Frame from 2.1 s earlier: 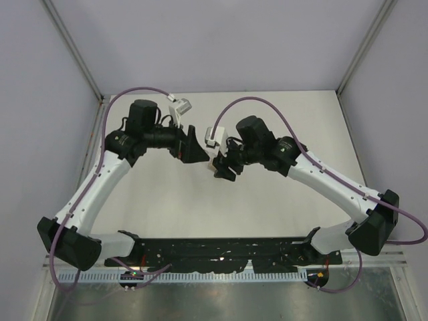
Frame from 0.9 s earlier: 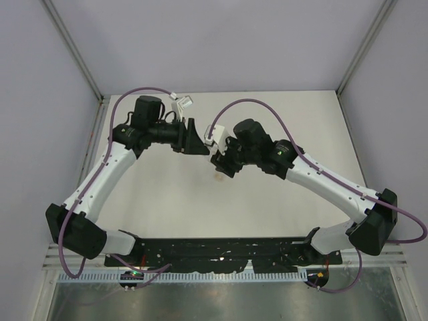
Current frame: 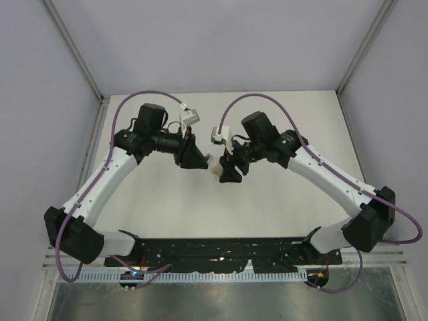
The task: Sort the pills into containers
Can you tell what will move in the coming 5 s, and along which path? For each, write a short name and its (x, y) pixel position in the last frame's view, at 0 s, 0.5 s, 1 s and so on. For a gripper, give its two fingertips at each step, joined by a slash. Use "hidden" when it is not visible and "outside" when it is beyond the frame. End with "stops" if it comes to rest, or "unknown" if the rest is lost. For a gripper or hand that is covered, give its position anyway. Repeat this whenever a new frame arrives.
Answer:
clear pill bottle: (215, 166) (213, 170) (212, 164) (212, 161) (198, 155) (183, 149) (177, 148) (179, 150) stops
robot's left gripper: (206, 161)/(209, 166) (206, 166)/(208, 176) (209, 156)/(216, 171) (214, 159)/(218, 166) (196, 150)/(203, 156) (171, 139)/(181, 142) (171, 146)/(182, 148) (173, 148)/(183, 149) (165, 141)/(186, 144) (173, 145)/(191, 155) (171, 155)/(186, 170)
robot's right gripper: (220, 180)/(222, 168) (220, 190)/(220, 178) (215, 181)/(217, 169) (216, 178)/(218, 166) (219, 181)/(224, 160) (227, 175)/(237, 156) (235, 173)/(247, 155) (235, 174)/(247, 156) (236, 174)/(247, 156) (237, 175)/(249, 156) (237, 172)/(245, 152)

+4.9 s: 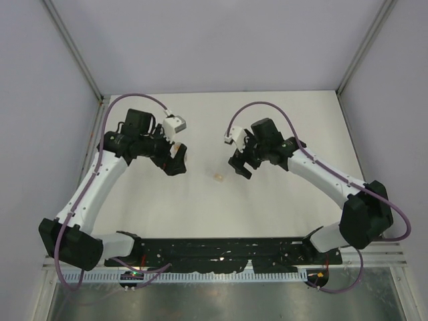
translucent pill box: (221, 172) (221, 172) (221, 172) (221, 172) (221, 172) (218, 174) (211, 177) stops
robot's left gripper: (171, 155)/(186, 170) (164, 156)/(180, 173) (159, 152)/(177, 170) (159, 152)/(177, 170) (159, 152)/(177, 170) (158, 151)/(176, 170) (158, 151)/(176, 170) (156, 152)/(175, 171) stops
robot's right gripper: (237, 172)/(246, 152) (237, 176)/(239, 156) (230, 173)/(231, 155) (231, 178)/(231, 162) (228, 179)/(229, 163) (230, 186)/(230, 170) (227, 194)/(228, 178) (226, 187)/(227, 168) (222, 186)/(221, 167) stops

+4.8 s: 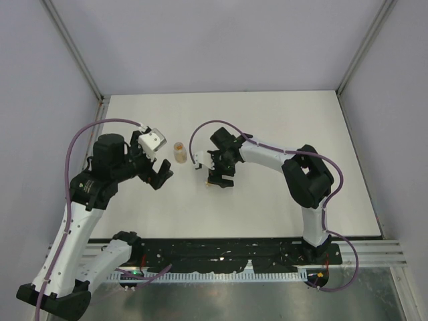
translucent pill box: (209, 178) (209, 178) (209, 178) (209, 177) (213, 177) (216, 173) (218, 168) (219, 167) (218, 166) stops
robot's left gripper: (154, 152)/(173, 172) (155, 153)/(173, 172) (155, 153)/(173, 172) (155, 153)/(173, 172) (153, 152)/(173, 170) (155, 148)/(176, 157) (179, 144)/(196, 142) (201, 155)/(215, 148) (210, 159)/(222, 154) (212, 164)/(223, 160) (215, 168)/(224, 165)
robot's right gripper: (222, 187)/(221, 169) (223, 187)/(221, 169) (222, 189)/(219, 171) (221, 186)/(219, 175) (224, 189)/(223, 179) (227, 184)/(226, 173) (232, 179)/(232, 167) (232, 180)/(233, 168) (232, 178)/(233, 166) stops

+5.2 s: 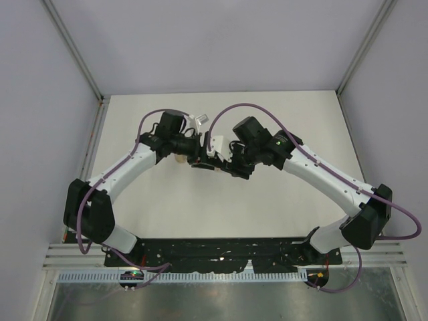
robot's right gripper: (233, 175)/(235, 163) (234, 174)/(235, 163) (234, 174)/(236, 162) (233, 172)/(235, 160) (233, 173)/(235, 161) (233, 174)/(234, 162) (233, 174)/(235, 163) (232, 178)/(236, 157) (240, 168)/(245, 149) (235, 175)/(237, 159) (235, 178)/(235, 168)

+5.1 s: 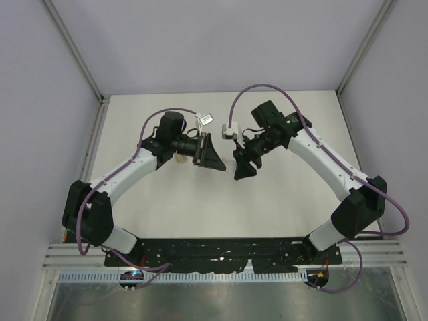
translucent pill box: (226, 165) (226, 166) (225, 166) (224, 162) (221, 154) (225, 147) (228, 145) (232, 148) (235, 150) (236, 159) (236, 161)
robot's left gripper: (224, 168)/(226, 168) (224, 169)/(226, 169) (223, 170)/(225, 170) (217, 163)/(219, 163) (214, 156)/(217, 157) (218, 149)/(221, 148) (224, 148)/(227, 147) (228, 151)/(232, 150) (232, 152)/(236, 151) (233, 161)/(237, 159) (234, 163)/(238, 162)
robot's right gripper: (235, 178)/(235, 168) (237, 182)/(238, 164) (242, 174)/(247, 153) (245, 158)/(258, 136) (249, 151)/(267, 133) (253, 152)/(272, 137) stops

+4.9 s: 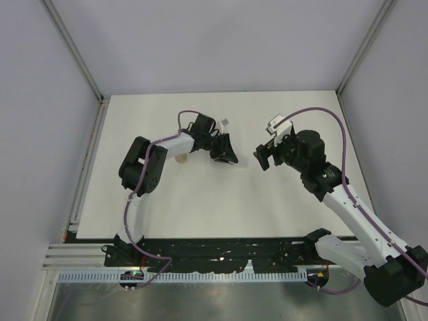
robot's left gripper: (234, 162)/(238, 161) (231, 166)/(237, 164) (230, 165)/(238, 163) (228, 164)/(238, 162) (224, 163)/(236, 162) (216, 157)/(229, 159) (201, 133)/(217, 142) (165, 120)/(190, 134) (140, 134)/(167, 143) (137, 139)/(163, 146) (137, 140)/(163, 145)
robot's right gripper: (255, 153)/(274, 137) (255, 153)/(274, 138) (255, 153)/(274, 138) (255, 153)/(274, 138) (255, 153)/(274, 138) (255, 153)/(274, 137) (259, 152)/(279, 137) (259, 152)/(279, 137) (259, 153)/(279, 138) (261, 151)/(282, 137) (269, 146)/(292, 135)

